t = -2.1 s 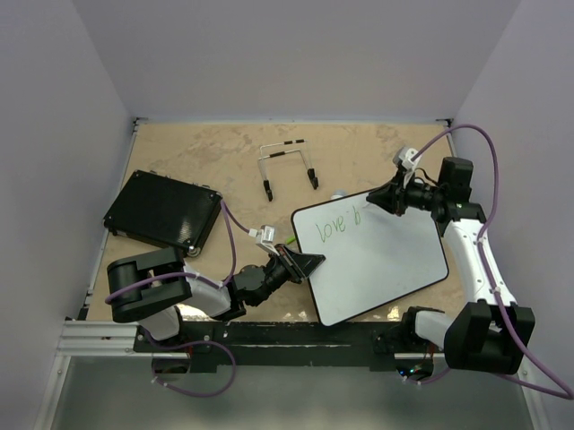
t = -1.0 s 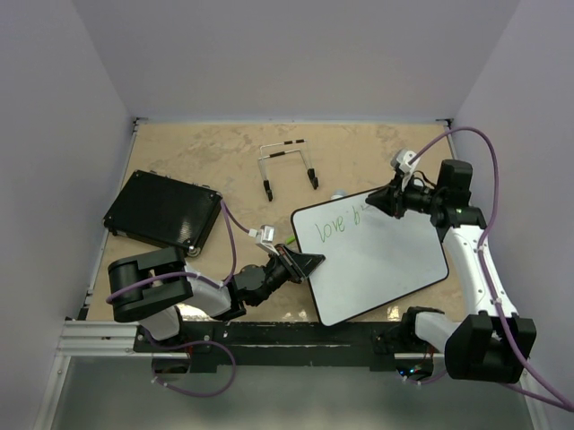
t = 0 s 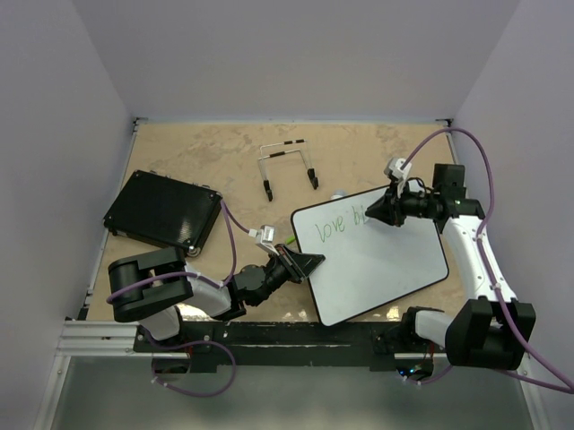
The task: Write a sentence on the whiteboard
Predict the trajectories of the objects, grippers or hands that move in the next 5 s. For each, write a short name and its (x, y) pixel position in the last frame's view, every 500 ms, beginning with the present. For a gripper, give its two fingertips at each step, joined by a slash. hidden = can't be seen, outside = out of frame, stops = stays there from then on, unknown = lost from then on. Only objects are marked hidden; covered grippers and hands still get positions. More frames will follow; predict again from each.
green marker: (371, 216) (371, 204) (372, 202) (372, 207) (372, 212) (372, 204) (373, 207) (376, 207) (378, 198) (378, 193) (378, 201)
robot's right gripper: (366, 212)/(368, 209) (367, 199)/(369, 196) (368, 197)/(370, 194) (368, 203)/(369, 200) (367, 208)/(369, 205) (368, 197)/(370, 195) (369, 201)/(371, 198) (371, 205)/(373, 202) (374, 188)/(376, 185) (375, 186)/(377, 184) (375, 196)/(377, 193)

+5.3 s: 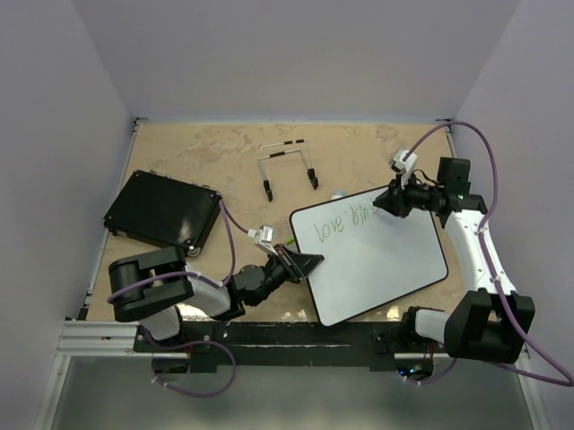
green marker: (378, 206) (378, 204) (377, 202) (376, 205) (376, 210) (378, 204) (378, 203) (380, 208) (385, 205) (390, 199) (393, 198)
robot's right gripper: (375, 202)/(377, 199) (375, 198)/(377, 195) (374, 196)/(376, 193) (372, 200)/(374, 197) (372, 206)/(374, 203) (375, 199)/(377, 196) (375, 197)/(377, 194) (376, 205)/(378, 202) (380, 201)/(382, 198) (387, 194)/(389, 191) (389, 194)/(391, 191)

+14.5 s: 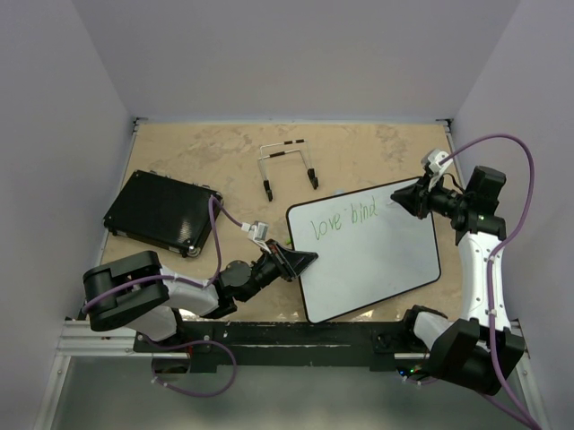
green marker: (396, 201) (396, 201) (396, 201) (396, 200) (395, 199) (394, 198) (392, 195) (386, 197) (384, 201) (385, 205) (384, 210)
robot's right gripper: (393, 195)/(395, 192) (393, 195)/(395, 193) (392, 196)/(395, 193) (392, 196)/(395, 193) (392, 194)/(394, 192) (387, 193)/(389, 191) (387, 189)/(389, 187) (381, 191)/(383, 188) (379, 198)/(381, 195) (382, 199)/(384, 197) (380, 205)/(383, 203)

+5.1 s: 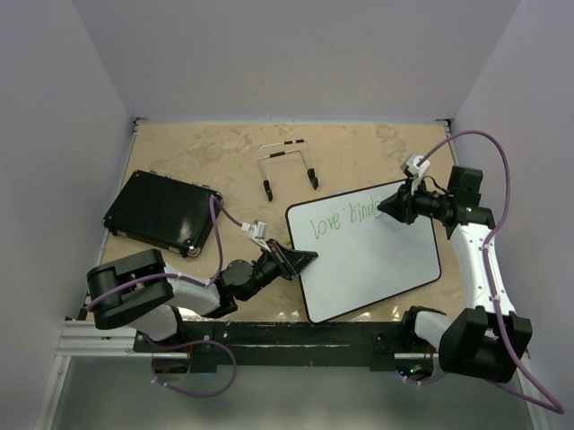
green marker: (383, 211) (389, 200) (399, 200) (404, 200) (401, 195) (398, 192) (397, 198) (398, 203) stops
robot's right gripper: (379, 206)/(381, 203) (386, 194)/(389, 191) (395, 193)/(397, 191) (400, 195)/(402, 192) (398, 185)/(400, 182) (395, 186)/(398, 184) (394, 192)/(396, 190) (394, 199)/(396, 197) (398, 191)/(401, 189) (398, 187)/(401, 184) (396, 197)/(399, 195)

